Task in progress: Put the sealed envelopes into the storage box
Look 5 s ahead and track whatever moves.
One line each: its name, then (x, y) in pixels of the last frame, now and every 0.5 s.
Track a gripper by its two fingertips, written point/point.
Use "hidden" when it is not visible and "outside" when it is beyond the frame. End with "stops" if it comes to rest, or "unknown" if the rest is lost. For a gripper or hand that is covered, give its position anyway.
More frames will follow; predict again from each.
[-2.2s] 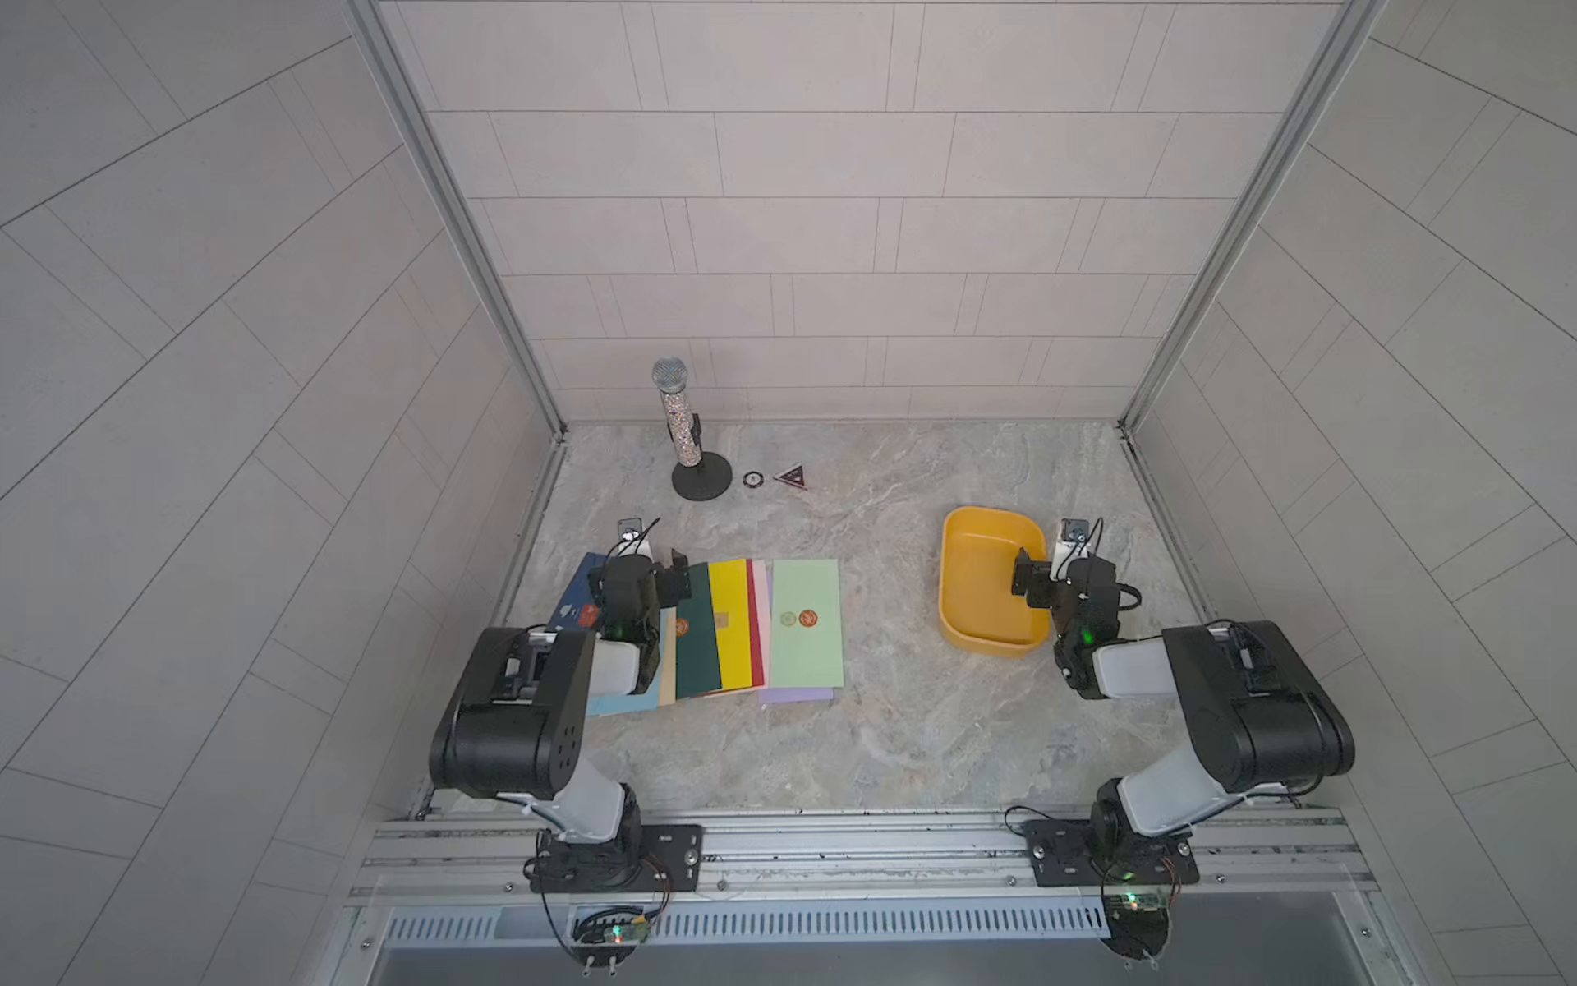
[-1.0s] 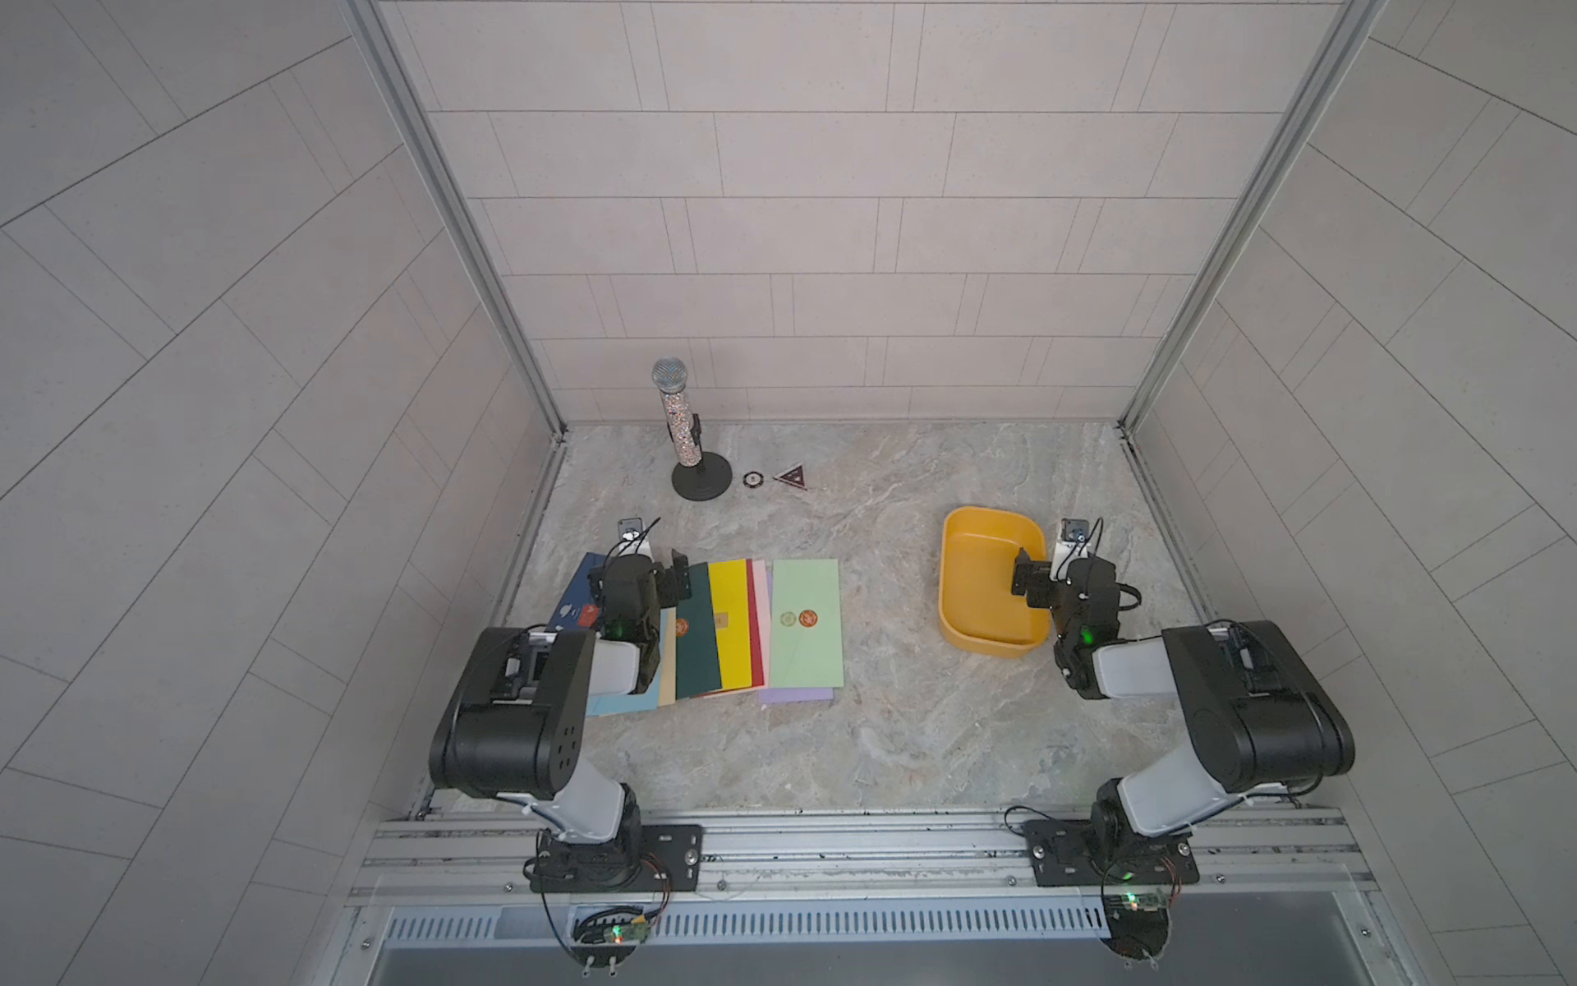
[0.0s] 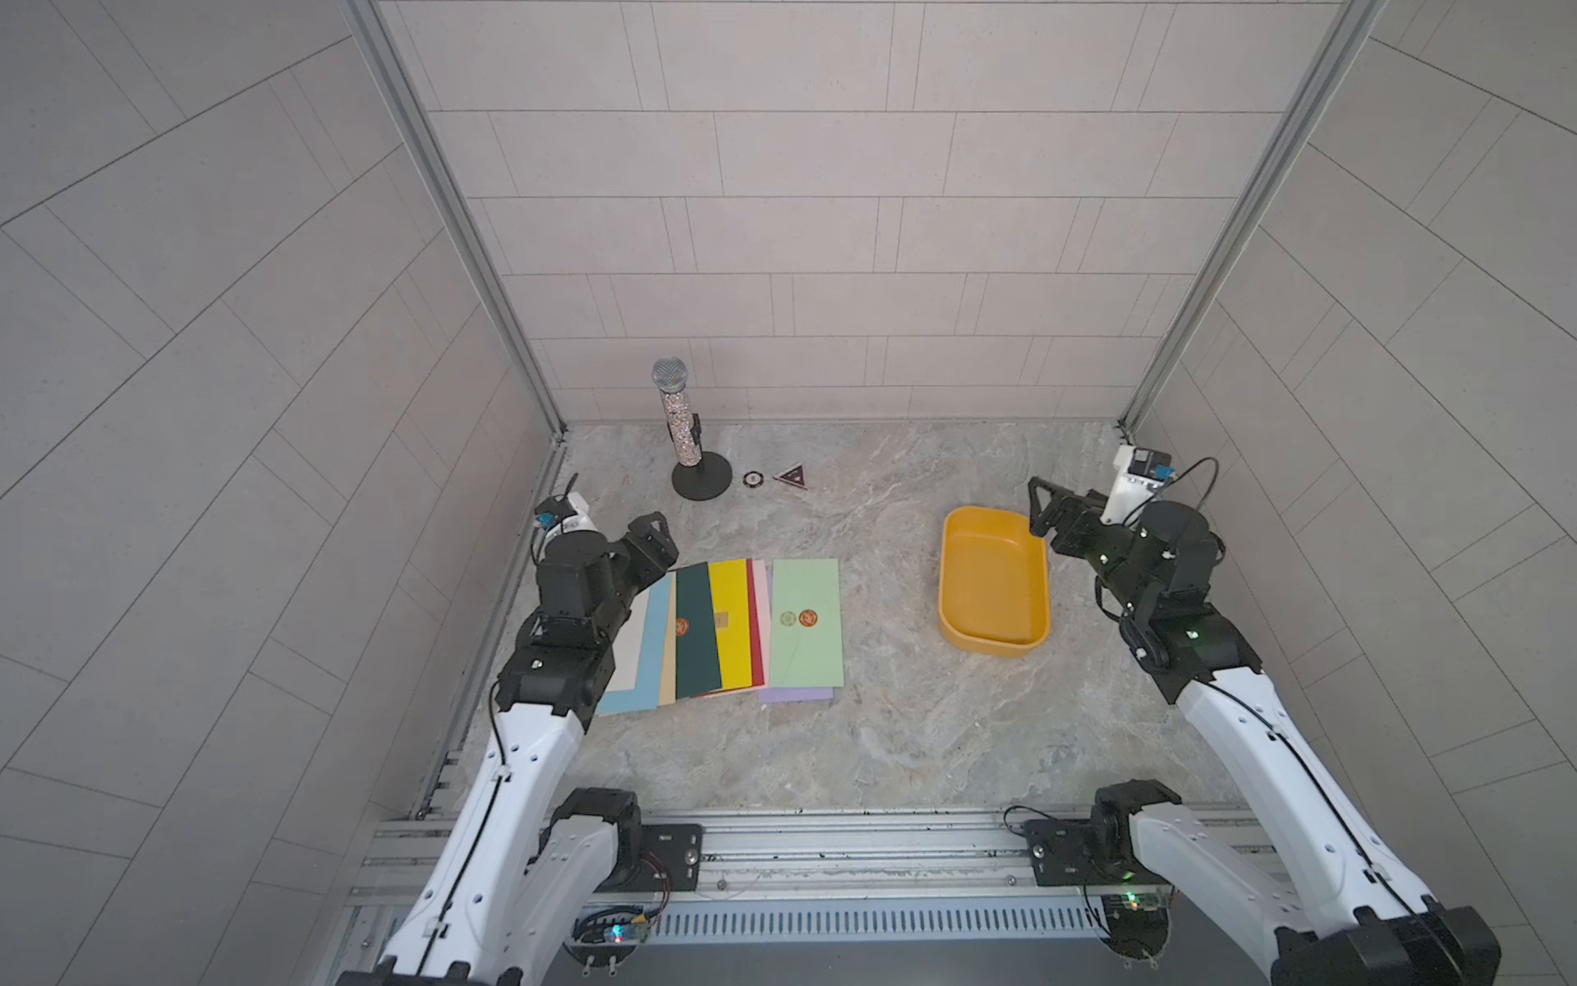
yellow storage box: (993, 579) (993, 579) (995, 580) (998, 583) (975, 592) (957, 599) stops
left gripper: (660, 513)/(675, 542) (702, 591)/(704, 608) (700, 606)/(700, 624) (700, 606)/(700, 624) (700, 606)/(700, 624) (704, 607)/(704, 624) (728, 609)/(728, 625) (752, 610)/(752, 626) (771, 614)/(771, 628) (784, 621)/(784, 631) (794, 615)/(794, 623)
right gripper: (1032, 481)/(1032, 518) (942, 548)/(948, 566) (930, 566)/(948, 565) (945, 590)/(958, 587) (953, 629)/(966, 628) (948, 656)/(962, 658) (893, 634)/(903, 643) (838, 612)/(844, 628) (808, 602)/(810, 621) stops

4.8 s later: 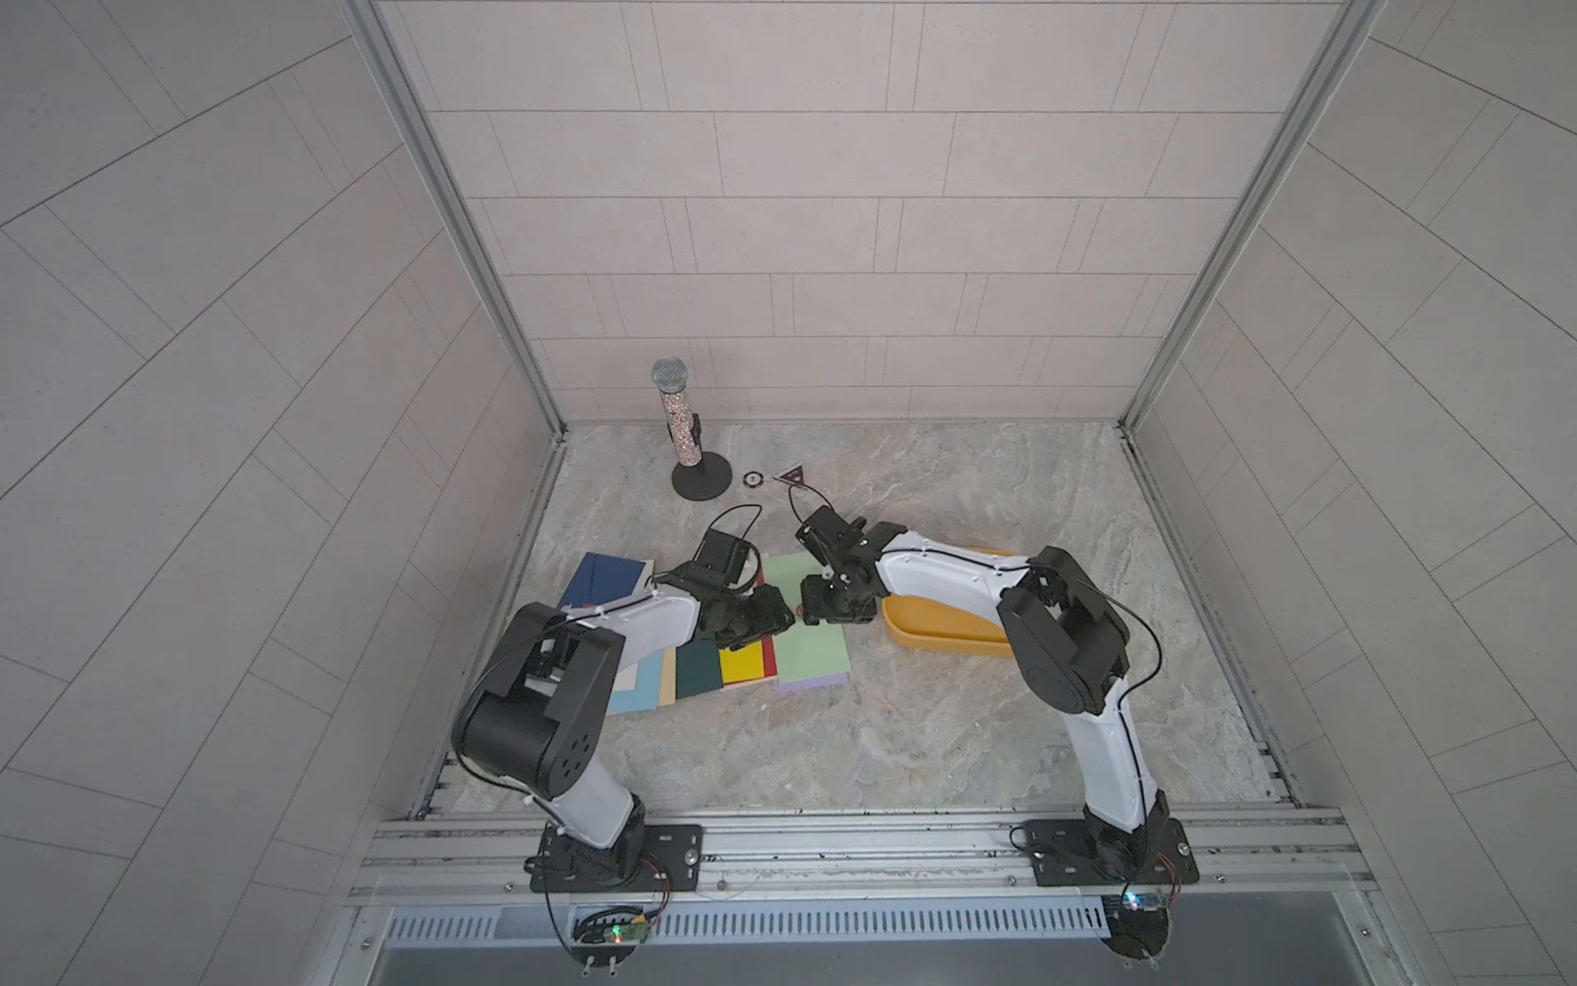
light green envelope: (806, 616) (808, 619) (801, 614) (803, 606) (831, 551) (824, 535) (817, 549) (814, 560) (809, 540) (917, 537) (966, 560)
left gripper: (793, 616)/(793, 624) (796, 614)/(796, 621) (793, 614)/(793, 621) (797, 614)/(797, 621) (792, 586)/(792, 599) (811, 569)/(809, 580) (814, 561)/(811, 567) (809, 560)/(807, 564) (806, 542)/(804, 549) (917, 542)/(914, 550) (949, 567)/(949, 572)
right gripper: (803, 606)/(806, 621) (808, 609)/(811, 624) (803, 606)/(806, 616) (805, 613)/(808, 618) (833, 564)/(836, 569) (832, 554)/(835, 559) (826, 568)/(829, 573) (831, 580)/(834, 589) (957, 580)/(965, 607) (1062, 626)/(1057, 656) (1064, 634)/(1060, 666)

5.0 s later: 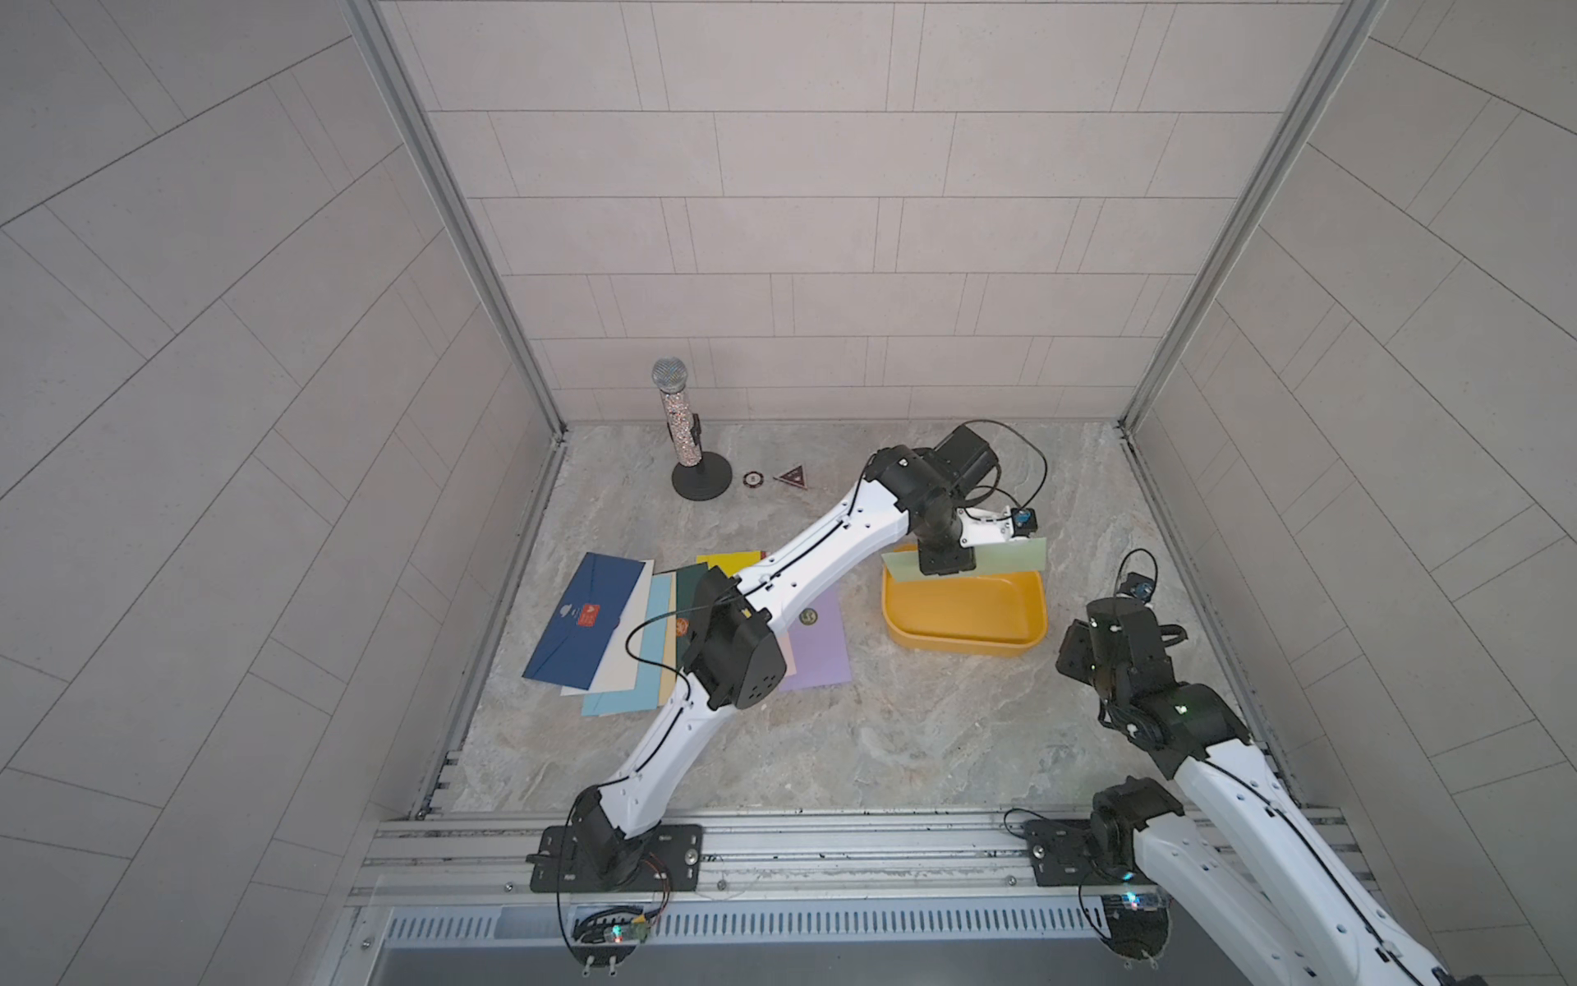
light green envelope: (966, 560) (961, 587) stops
left gripper: (949, 567)/(949, 572) (946, 592)/(946, 597) (949, 597)/(949, 601) (951, 582)/(951, 589) (963, 555)/(956, 564) (894, 510)/(875, 540) (752, 616)/(739, 638) (700, 641)/(687, 656) stops
right gripper: (1064, 634)/(1060, 666) (1062, 636)/(1057, 668) (1060, 636)/(1055, 668) (1057, 636)/(1052, 668) (1057, 636)/(1052, 668) (1047, 626)/(1042, 658) (862, 599)/(872, 626) (769, 616)/(774, 636) (746, 624)/(746, 636) stops

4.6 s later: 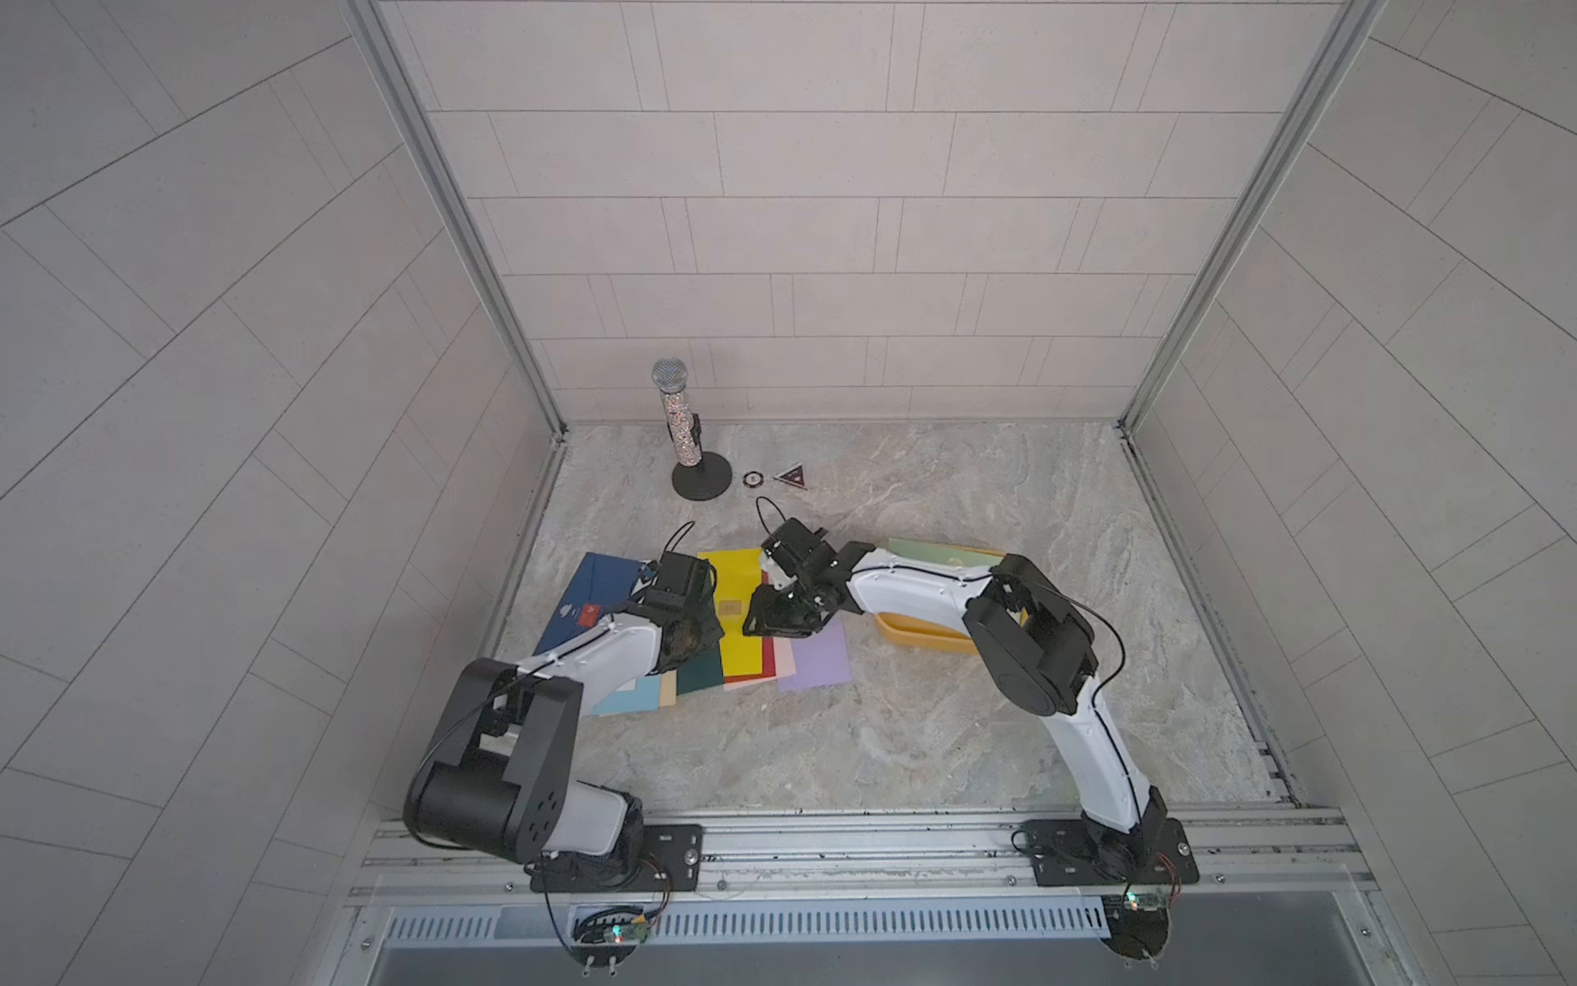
yellow envelope: (724, 614) (724, 608) (724, 601) (733, 583) (774, 518) (798, 564) (793, 562) (798, 541) (847, 523) (935, 550) (949, 584)
left gripper: (702, 648)/(690, 661) (698, 646)/(686, 659) (693, 643)/(681, 657) (696, 631)/(686, 646) (727, 579)/(727, 599) (779, 550)/(774, 560) (780, 552)/(776, 560) (784, 537)/(781, 544) (840, 520)/(838, 527) (927, 544)/(926, 551) (932, 576)/(932, 581)
right gripper: (744, 624)/(744, 634) (742, 620)/(742, 628) (739, 617)/(741, 623) (746, 603)/(748, 608) (791, 547)/(793, 552) (825, 594)/(828, 599) (823, 590)/(825, 599) (887, 600)/(897, 622) (980, 624)/(998, 665) (1006, 640)/(1021, 687) (1008, 643)/(1023, 690)

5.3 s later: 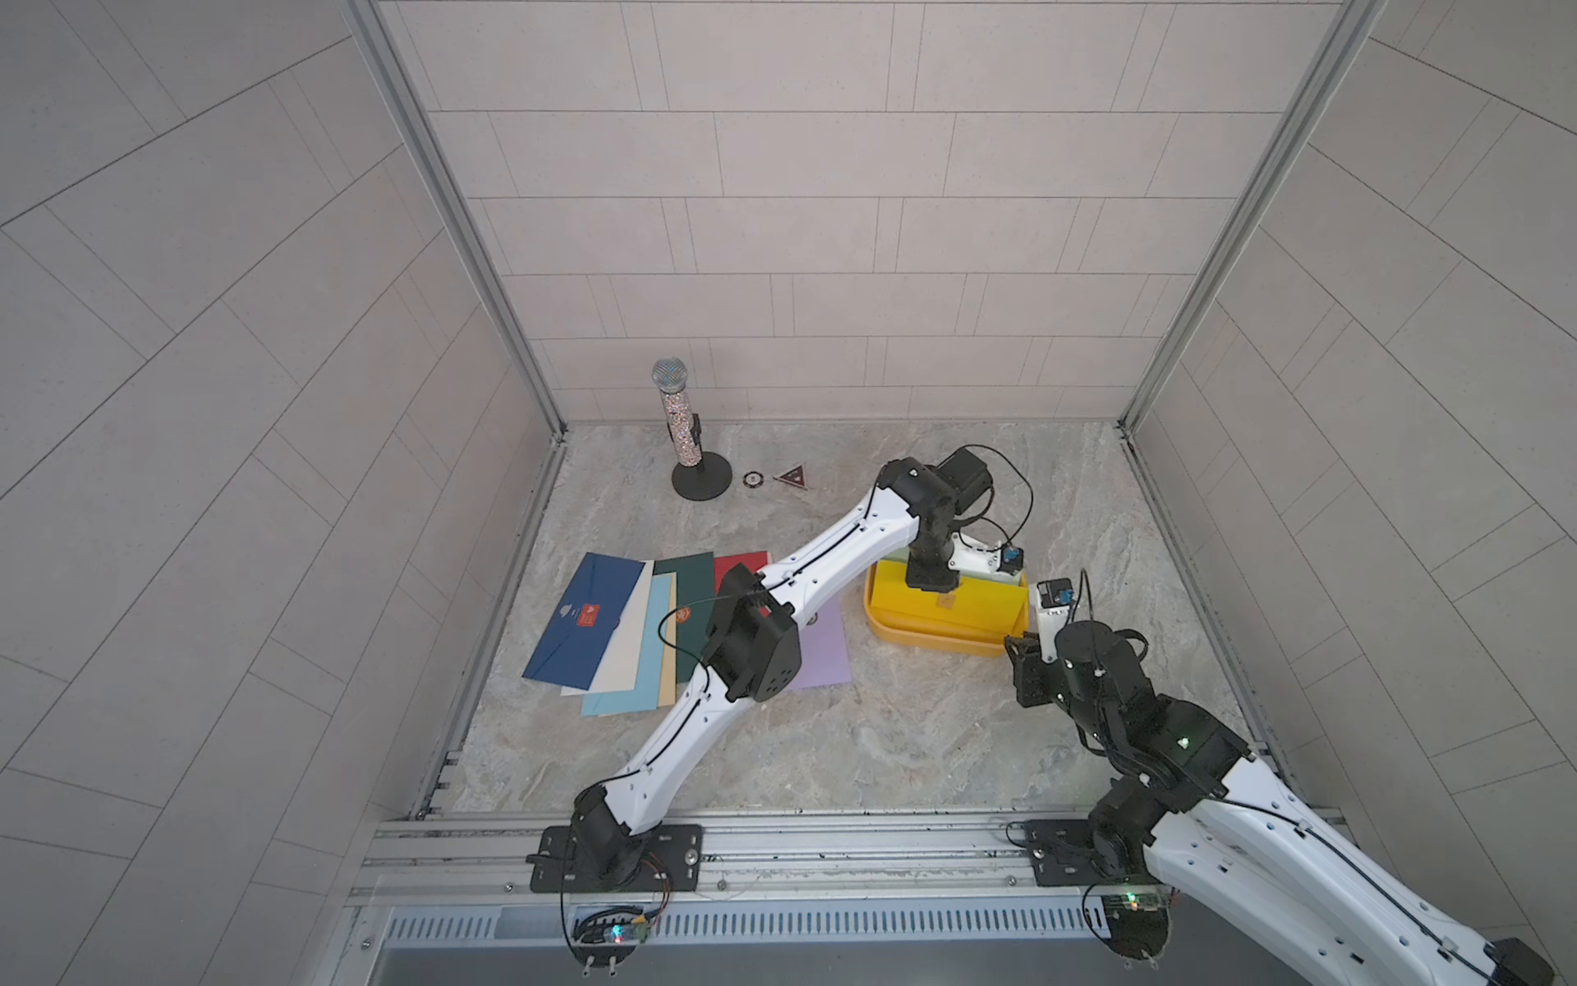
red envelope: (737, 619) (737, 619) (737, 619) (737, 619) (737, 619) (737, 619) (737, 619) (733, 617) (728, 612) (759, 560) (780, 570)
left gripper: (934, 587)/(934, 592) (934, 555)/(919, 566) (841, 568)/(826, 585) (712, 620)/(703, 639) (687, 641)/(675, 657) (688, 643)/(675, 658) (689, 640)/(677, 655) (688, 638)/(676, 653) (687, 638)/(675, 653) (728, 594)/(724, 613) (762, 561)/(758, 572)
right gripper: (1008, 643)/(1023, 690) (1005, 643)/(1019, 690) (950, 638)/(968, 679) (830, 622)/(845, 652) (757, 613)/(762, 633) (756, 612)/(756, 629) (751, 618)/(751, 630) (745, 613)/(747, 621) (744, 618)/(747, 623) (772, 576)/(774, 581) (798, 591)/(801, 596)

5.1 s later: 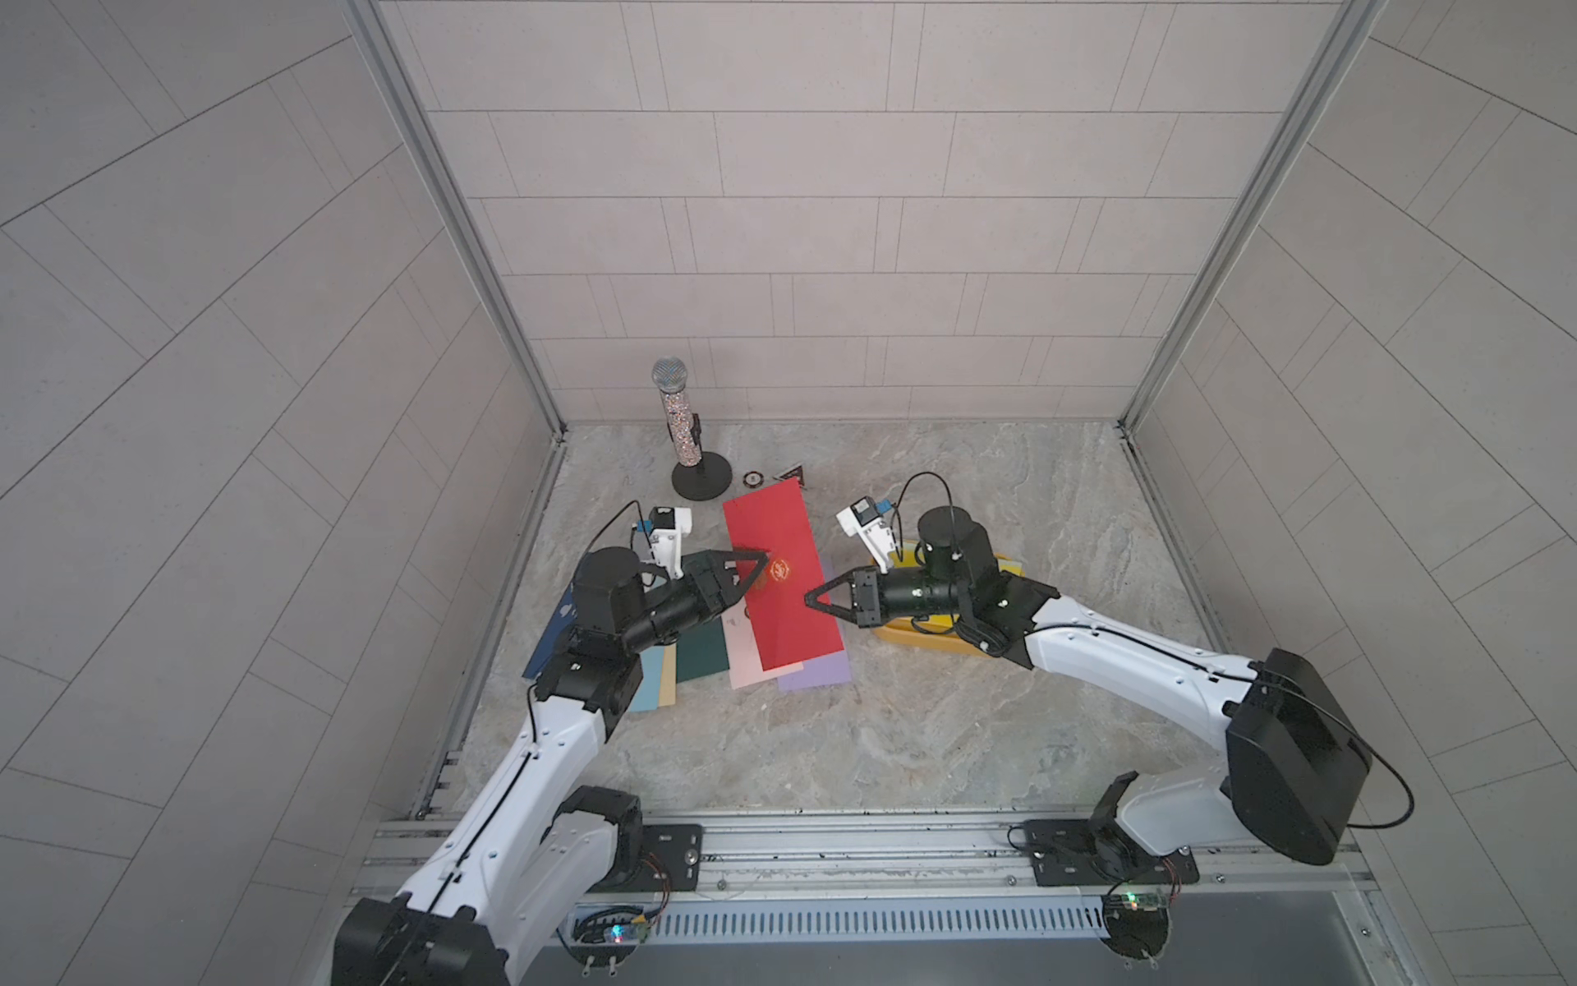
red envelope: (784, 574) (778, 565) (777, 563) (791, 557) (884, 534) (941, 565) (940, 584) (937, 601) (939, 597) (939, 597) hidden
left gripper: (769, 555)/(764, 564) (769, 556)/(764, 564) (770, 559)/(765, 566) (786, 552)/(782, 560) (874, 538)/(872, 545) (920, 566)/(920, 571) (922, 582)/(922, 587) (928, 568)/(919, 577) (877, 542)/(859, 560) (747, 579)/(736, 602) (727, 616)/(715, 636)
right gripper: (803, 597)/(806, 601) (801, 585)/(804, 592) (815, 578)/(818, 588) (877, 584)/(885, 602) (989, 636)/(1009, 677) (1008, 647)/(1025, 695) (1008, 648)/(1025, 698) (1007, 648)/(1024, 698) (990, 644)/(1008, 689) (884, 620)/(899, 651) (798, 601)/(808, 626)

